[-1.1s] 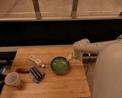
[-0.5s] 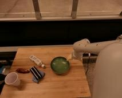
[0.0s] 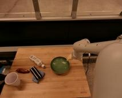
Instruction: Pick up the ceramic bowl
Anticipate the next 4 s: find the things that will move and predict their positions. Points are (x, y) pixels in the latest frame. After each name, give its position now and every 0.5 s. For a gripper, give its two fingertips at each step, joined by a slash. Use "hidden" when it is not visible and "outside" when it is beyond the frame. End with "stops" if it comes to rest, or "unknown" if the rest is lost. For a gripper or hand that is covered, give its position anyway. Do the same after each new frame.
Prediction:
green ceramic bowl: (60, 65) (60, 65) (60, 65) (60, 65) (60, 65) (60, 65) (60, 64) (59, 61) (58, 58)
robot's right gripper: (68, 60)/(80, 61) (68, 60)/(80, 61) (68, 60)/(80, 61) (66, 62)/(78, 62) (64, 62)/(76, 62) (66, 63)/(72, 63) (68, 63)/(68, 63) (67, 61)/(68, 61) (66, 55)/(66, 55)

